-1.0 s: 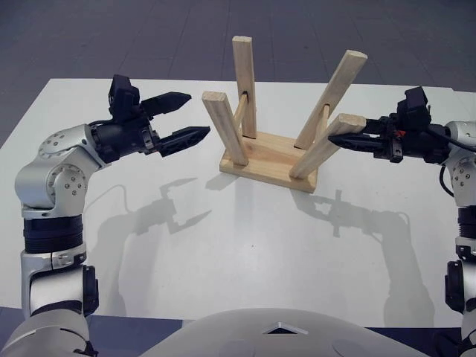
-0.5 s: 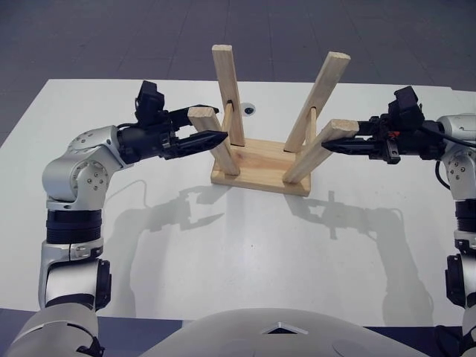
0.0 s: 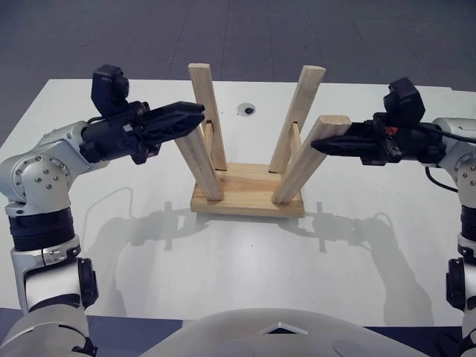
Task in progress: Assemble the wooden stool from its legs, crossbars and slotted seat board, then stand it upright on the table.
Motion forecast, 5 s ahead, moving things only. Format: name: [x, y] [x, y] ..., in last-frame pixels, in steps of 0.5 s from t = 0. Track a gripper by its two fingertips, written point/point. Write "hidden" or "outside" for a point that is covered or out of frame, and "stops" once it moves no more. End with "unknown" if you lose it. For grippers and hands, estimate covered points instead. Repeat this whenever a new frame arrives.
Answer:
wooden stool: [251, 155] [228, 165] [248, 168] [253, 164] [258, 158] [263, 155] [263, 155] [264, 154] [265, 152] [256, 134] [243, 100]
left gripper: [205, 116]/[205, 107] [188, 65]/[187, 70] [211, 85]/[205, 93] [189, 66]/[178, 89] [168, 45]/[161, 69] [170, 76]/[161, 85] [200, 183]/[179, 157] [209, 196]/[191, 170] [213, 185]/[200, 167] [192, 116]/[186, 116] [178, 51]/[176, 62]
right gripper: [311, 144]/[324, 132] [281, 100]/[286, 103] [265, 93]/[271, 98] [267, 95]/[274, 101] [300, 85]/[308, 101] [325, 110]/[332, 118] [326, 191]/[332, 163] [320, 201]/[327, 174] [312, 194]/[321, 176] [312, 143]/[317, 139] [300, 69]/[303, 76]

